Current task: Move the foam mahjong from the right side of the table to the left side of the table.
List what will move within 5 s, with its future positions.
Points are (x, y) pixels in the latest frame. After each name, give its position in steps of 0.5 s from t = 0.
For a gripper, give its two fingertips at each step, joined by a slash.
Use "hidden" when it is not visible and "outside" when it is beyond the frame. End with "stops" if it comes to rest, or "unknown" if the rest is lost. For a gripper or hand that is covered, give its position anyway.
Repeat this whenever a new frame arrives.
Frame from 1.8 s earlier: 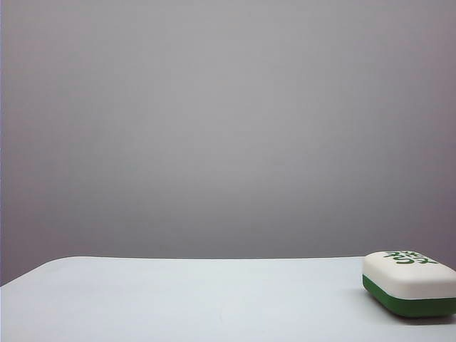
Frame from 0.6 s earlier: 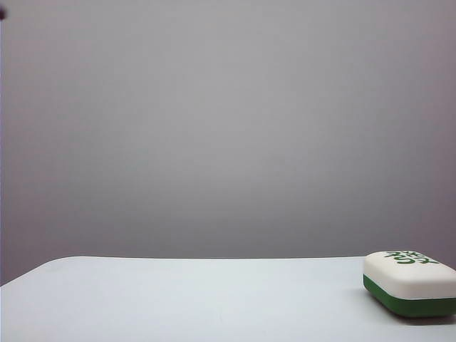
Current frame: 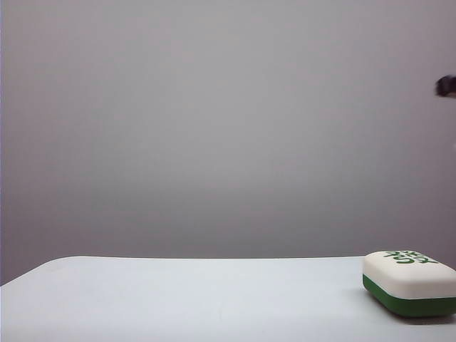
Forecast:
white and green foam mahjong tile: (413, 284) (413, 284) (413, 284) (413, 284) (377, 279) (343, 274) (312, 278) (256, 286) (176, 296) (107, 303) (46, 310)
robot's left gripper: outside outside (107, 1)/(107, 1) outside outside outside outside outside outside outside outside
robot's right gripper: outside (436, 202)/(436, 202) outside outside (427, 293)/(427, 293) (386, 274)/(386, 274) (362, 278)/(362, 278) (292, 285)/(292, 285) (222, 298)/(222, 298) (146, 294)/(146, 294) (106, 313)/(106, 313)

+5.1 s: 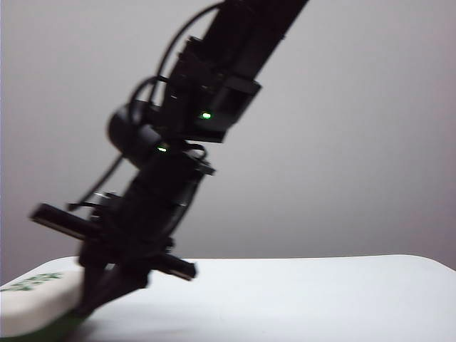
robot's right gripper: (83, 316)/(83, 316) (83, 317)/(83, 317) (97, 302)/(97, 302) (221, 147)/(221, 147) (335, 28)/(335, 28) outside outside outside outside stops

